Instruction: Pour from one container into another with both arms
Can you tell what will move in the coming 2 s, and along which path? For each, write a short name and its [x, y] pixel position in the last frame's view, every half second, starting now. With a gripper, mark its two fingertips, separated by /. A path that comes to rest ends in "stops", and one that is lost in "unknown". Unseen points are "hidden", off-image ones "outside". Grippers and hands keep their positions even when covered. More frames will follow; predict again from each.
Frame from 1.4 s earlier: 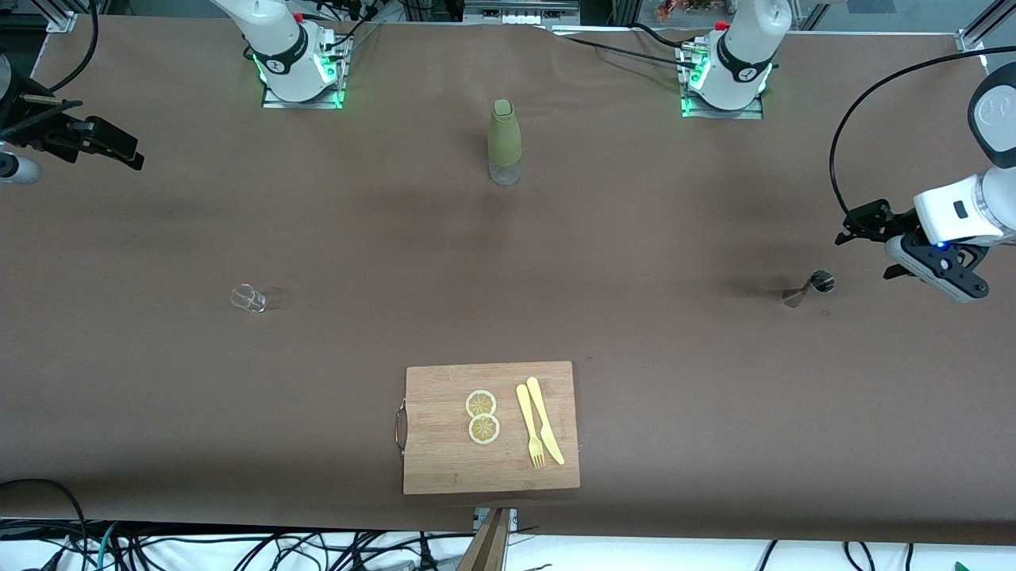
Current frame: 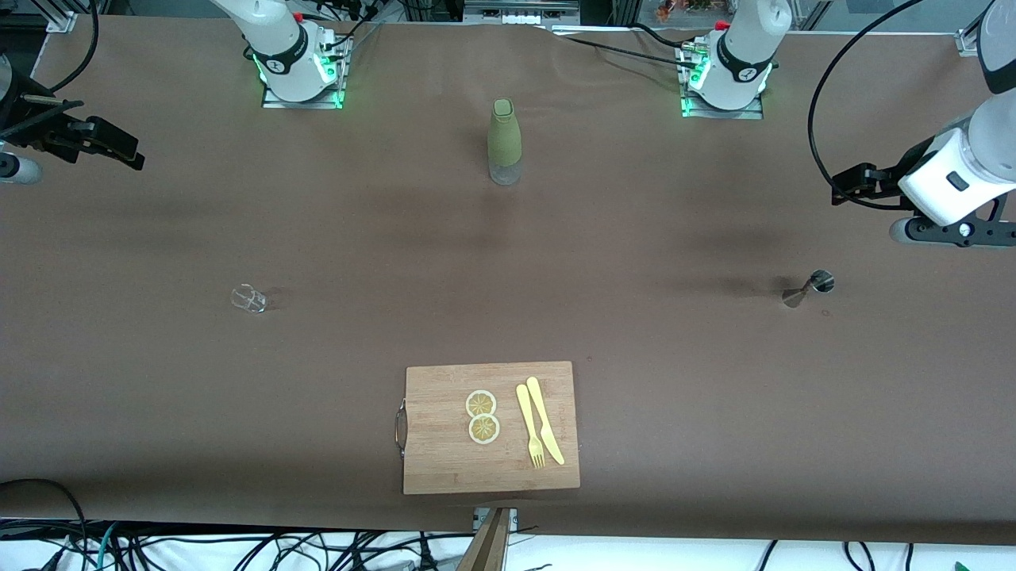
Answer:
robot's left gripper: [836, 198]/[899, 202] [854, 194]/[917, 197] [844, 182]/[907, 186] [847, 185]/[911, 190] [858, 192]/[924, 196]

